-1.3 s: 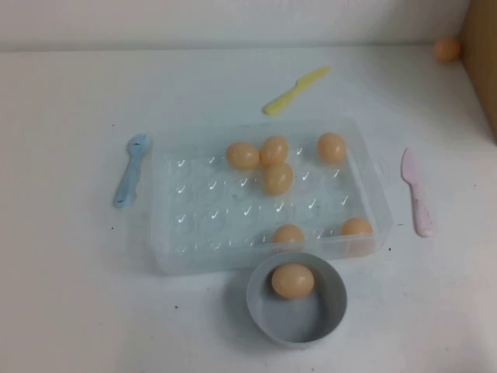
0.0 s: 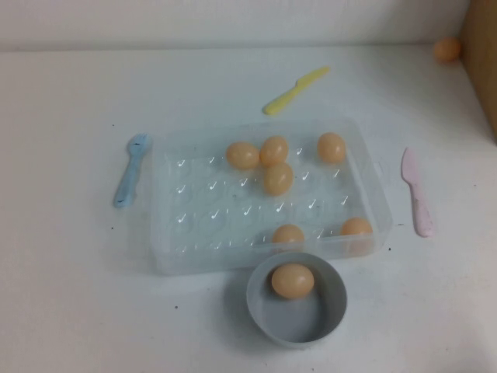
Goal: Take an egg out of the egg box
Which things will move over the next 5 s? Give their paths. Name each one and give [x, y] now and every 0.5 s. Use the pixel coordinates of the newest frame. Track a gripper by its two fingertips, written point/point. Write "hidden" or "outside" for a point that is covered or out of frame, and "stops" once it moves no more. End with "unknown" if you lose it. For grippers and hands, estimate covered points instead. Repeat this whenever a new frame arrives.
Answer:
brown egg: [278, 178] [278, 178] [278, 178] [278, 178] [278, 178] [278, 178] [275, 173] [296, 215] [305, 281] [299, 315] [298, 322]
robot's left gripper: outside [11, 278]/[11, 278] [99, 183]/[99, 183] [228, 153]/[235, 158] [258, 155]/[288, 172] [266, 166]/[294, 182] [270, 173]/[287, 183] [283, 147]/[301, 164] [303, 286]/[319, 310] [280, 262]/[307, 297] [276, 247]/[279, 251]

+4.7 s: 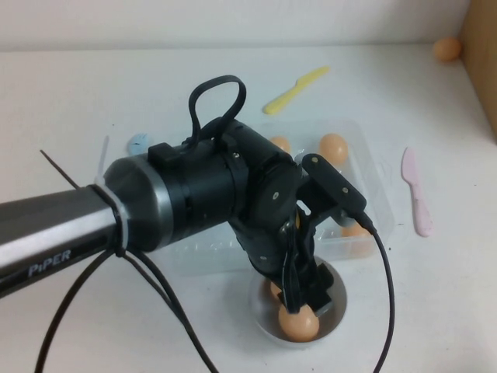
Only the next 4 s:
robot's left gripper: [279, 261]/[306, 295] [253, 249]/[253, 249] [152, 311]/[152, 311] [53, 357]/[53, 357] outside outside outside stops

